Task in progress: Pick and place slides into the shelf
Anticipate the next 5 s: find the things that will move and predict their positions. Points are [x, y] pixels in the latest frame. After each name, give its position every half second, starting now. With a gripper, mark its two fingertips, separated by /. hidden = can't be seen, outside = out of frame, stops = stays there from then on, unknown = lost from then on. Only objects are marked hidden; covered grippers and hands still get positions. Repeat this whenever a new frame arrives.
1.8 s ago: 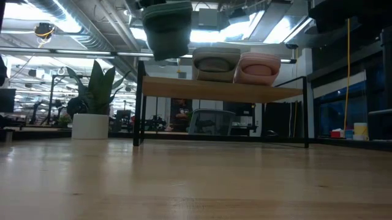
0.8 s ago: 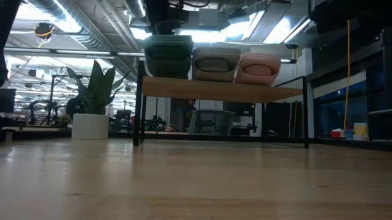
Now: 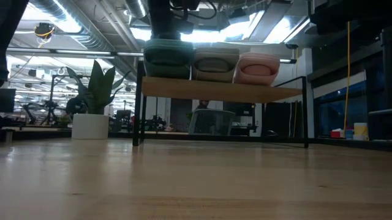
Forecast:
robot's left gripper: [167, 68]/[167, 68] [167, 67]/[167, 67] [166, 66]/[167, 67] [167, 67]/[168, 68] [168, 67]/[169, 67] [166, 66]/[167, 67] [166, 66]/[166, 67] [165, 65]/[165, 67] [168, 63]/[166, 65] [173, 25]/[172, 25] outside
robot's right gripper: [323, 8]/[308, 15] [324, 10]/[308, 17] [324, 10]/[308, 17] [324, 10]/[308, 17] [324, 12]/[308, 19] [324, 13]/[308, 20] [324, 13]/[308, 20] [324, 13]/[308, 20] [324, 13]/[308, 20] [323, 15]/[307, 21] outside

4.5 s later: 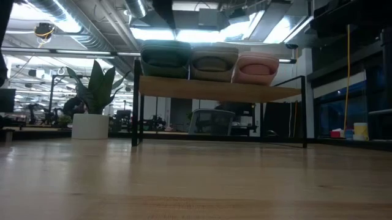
robot's left gripper: [173, 29]/[172, 29] outside outside [119, 32]/[116, 27] [115, 52]/[113, 48] [116, 63]/[114, 60] stops
robot's right gripper: [323, 15]/[308, 21] outside outside outside outside/[344, 2] [373, 8]/[346, 18] [369, 9]/[344, 17] [351, 30]/[332, 35] [348, 20]/[330, 28] [343, 31]/[326, 40] [343, 31]/[326, 40]

